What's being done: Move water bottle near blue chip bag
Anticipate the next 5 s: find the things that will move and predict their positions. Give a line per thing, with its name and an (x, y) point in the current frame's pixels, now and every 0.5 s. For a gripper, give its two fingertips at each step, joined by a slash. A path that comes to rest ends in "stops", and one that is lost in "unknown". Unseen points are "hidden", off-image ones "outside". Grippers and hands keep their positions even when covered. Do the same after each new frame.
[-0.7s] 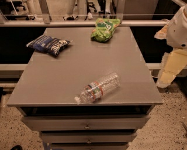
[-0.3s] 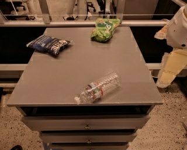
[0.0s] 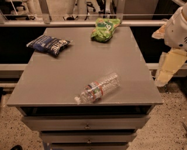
clear plastic water bottle: (99, 88) (99, 88) (99, 88) (99, 88) (99, 88) (99, 89) (101, 83) (103, 81) (102, 76) (99, 68) (92, 58)
robot gripper: (152, 36)/(158, 85) (130, 44)/(141, 89) (114, 52)/(130, 95) (102, 59)/(123, 101) (96, 64)/(118, 105) (97, 75)/(110, 99) (101, 74)/(107, 91) (104, 72)/(109, 88) (104, 67)/(108, 83) (101, 59)/(105, 75) (95, 50)/(98, 65)

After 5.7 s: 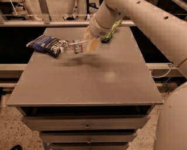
clear plastic water bottle: (81, 46) (72, 48) (67, 50) (63, 52) (61, 54) stops
robot gripper: (84, 39)/(87, 52) (75, 40)/(78, 53) (69, 42)/(73, 55) (65, 44)/(70, 57) (64, 45)/(68, 59) (62, 43)/(69, 59) (61, 39)/(71, 61) (61, 33)/(75, 63) (69, 26)/(81, 61) (84, 20)/(92, 59) (105, 19)/(105, 61)

